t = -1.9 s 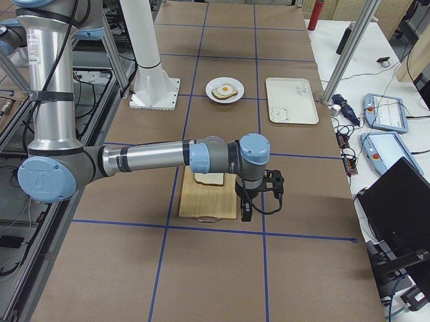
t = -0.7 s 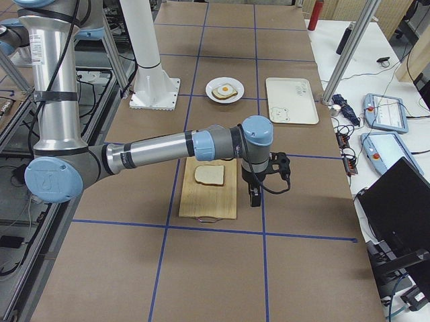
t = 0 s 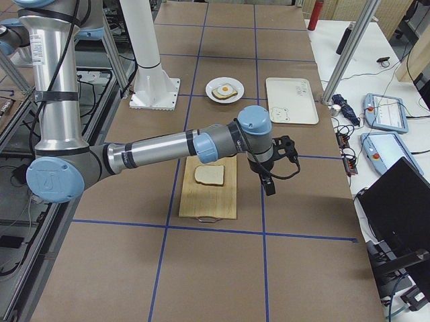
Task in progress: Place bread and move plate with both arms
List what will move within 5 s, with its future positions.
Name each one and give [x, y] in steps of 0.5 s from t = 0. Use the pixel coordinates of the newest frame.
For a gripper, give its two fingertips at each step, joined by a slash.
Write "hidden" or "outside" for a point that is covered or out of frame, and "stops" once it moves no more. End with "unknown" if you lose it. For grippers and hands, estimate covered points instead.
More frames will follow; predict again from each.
plain bread slice: [210, 175] [210, 175] [210, 175] [210, 175] [210, 175] [210, 174] [210, 171] [212, 165] [227, 140] [239, 121] hidden
robot's right gripper: [261, 173]/[269, 193] [258, 161]/[265, 181] [236, 165]/[238, 184] [220, 169]/[221, 185] [218, 171]/[218, 185] [218, 178]/[218, 190] [218, 183]/[218, 185] [219, 172]/[219, 172] [229, 153]/[229, 153] [245, 116]/[245, 116] [239, 83]/[239, 83]

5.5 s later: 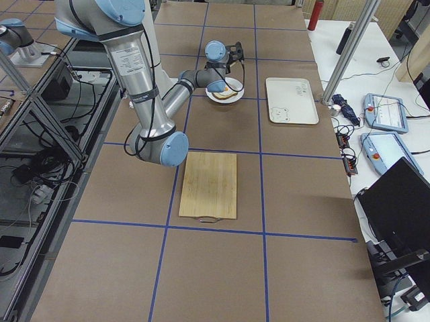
plain bread slice: hidden hidden [221, 79] [222, 81] [224, 82] [226, 84] stops
robot's left gripper: outside outside outside outside outside outside outside outside outside [256, 13]/[254, 15] [248, 45]/[248, 47]
robot's right gripper: [228, 65]/[228, 65] [223, 71]/[223, 71] [219, 73]/[219, 73] [220, 76]/[220, 76] [224, 78]/[224, 78] [231, 81]/[231, 82] [233, 82]/[236, 88] [243, 79]/[247, 93] [263, 103]/[267, 118] [262, 151]/[268, 167] [243, 192]/[248, 212]

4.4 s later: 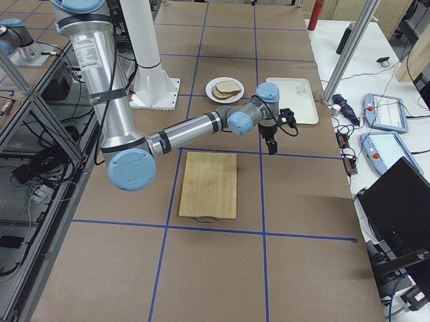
plain bread slice: [228, 87] [228, 87] [228, 87] [228, 87] [228, 87] [227, 86] [225, 86] [222, 86] [220, 87] [228, 80] [251, 78]
round white plate: [224, 90] [224, 90] [224, 90] [224, 90] [224, 90] [224, 90] [223, 90] [222, 90] [222, 90] [231, 83] [253, 81]
bread slice with fried egg: [224, 91] [224, 91] [224, 91] [224, 91] [224, 91] [224, 91] [223, 91] [222, 91] [222, 91] [230, 85] [252, 82]
robot's left gripper: [256, 5]/[254, 8] [251, 38]/[251, 39] [236, 65]/[235, 67] [223, 76]/[222, 78] [221, 80]/[220, 81] [221, 82]/[220, 83] [221, 83]/[220, 83] [219, 81]/[219, 81] [220, 79]/[220, 79] [224, 74]/[224, 74] [241, 70]/[241, 69]
robot's right gripper: [265, 139]/[271, 154] [246, 185]/[251, 205] [238, 203]/[243, 225] stops

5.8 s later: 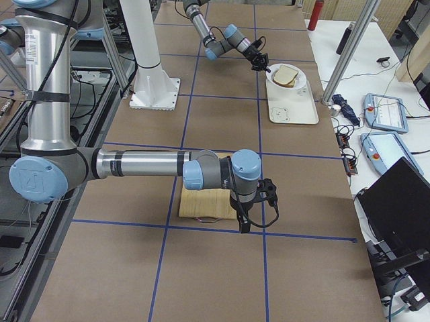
plain bread slice: [286, 74] [291, 85] [291, 88] [291, 91] stops
round white plate: [286, 77] [292, 87] [291, 90] [290, 93] stops
bread slice with fried egg: [286, 78] [290, 88] [290, 91] [289, 94] stops
robot's left gripper: [271, 74]/[271, 74] [277, 84]/[278, 84] [274, 89]/[280, 85] [265, 83]/[275, 78] [255, 62]/[262, 62] [252, 33]/[252, 41] [257, 4]/[254, 14] outside/[244, 7] [236, 0]/[235, 6] stops

